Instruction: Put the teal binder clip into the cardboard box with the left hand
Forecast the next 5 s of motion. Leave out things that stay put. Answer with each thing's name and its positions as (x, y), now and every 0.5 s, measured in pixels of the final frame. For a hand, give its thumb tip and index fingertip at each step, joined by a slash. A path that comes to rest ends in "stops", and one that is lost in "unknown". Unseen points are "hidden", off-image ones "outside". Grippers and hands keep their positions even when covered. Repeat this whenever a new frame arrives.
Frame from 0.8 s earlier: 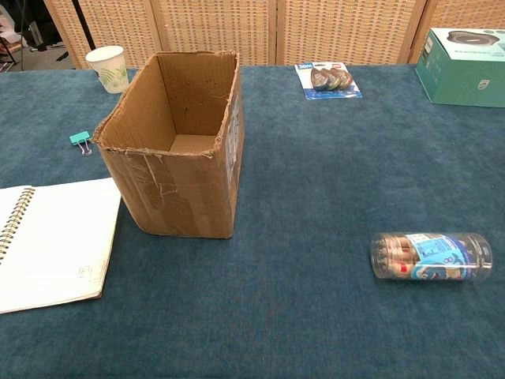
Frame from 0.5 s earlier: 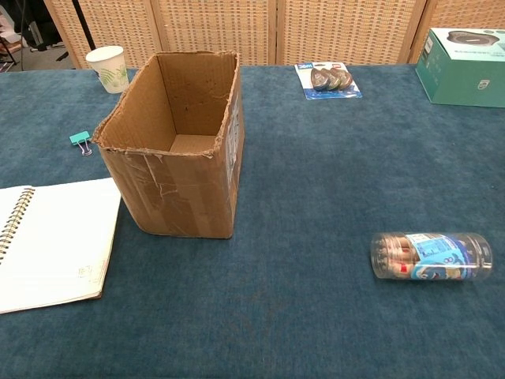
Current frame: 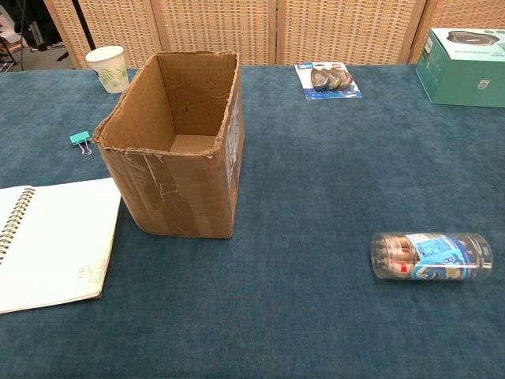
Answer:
left robot hand: outside outside outside outside (0, 103)/(8, 78) (19, 114)/(34, 95) (50, 135)/(65, 120) (66, 141)/(79, 126) (70, 143)/(86, 128) (70, 146)/(84, 133) (69, 144)/(82, 132)

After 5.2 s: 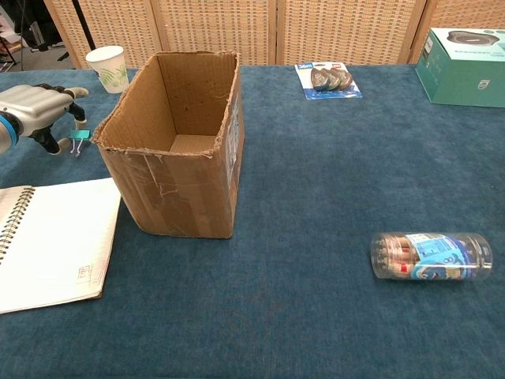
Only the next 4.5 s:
teal binder clip: (79, 140) (69, 114) (60, 79) (111, 50) (182, 86) (209, 149) (198, 144) stops
left robot hand: (69, 141)/(81, 130) (59, 118)/(71, 104) (48, 83)/(62, 66) (98, 55)/(115, 32) (162, 78)/(182, 49) (154, 85)/(182, 31) (83, 75)/(110, 15) (0, 75)/(28, 7) outside outside

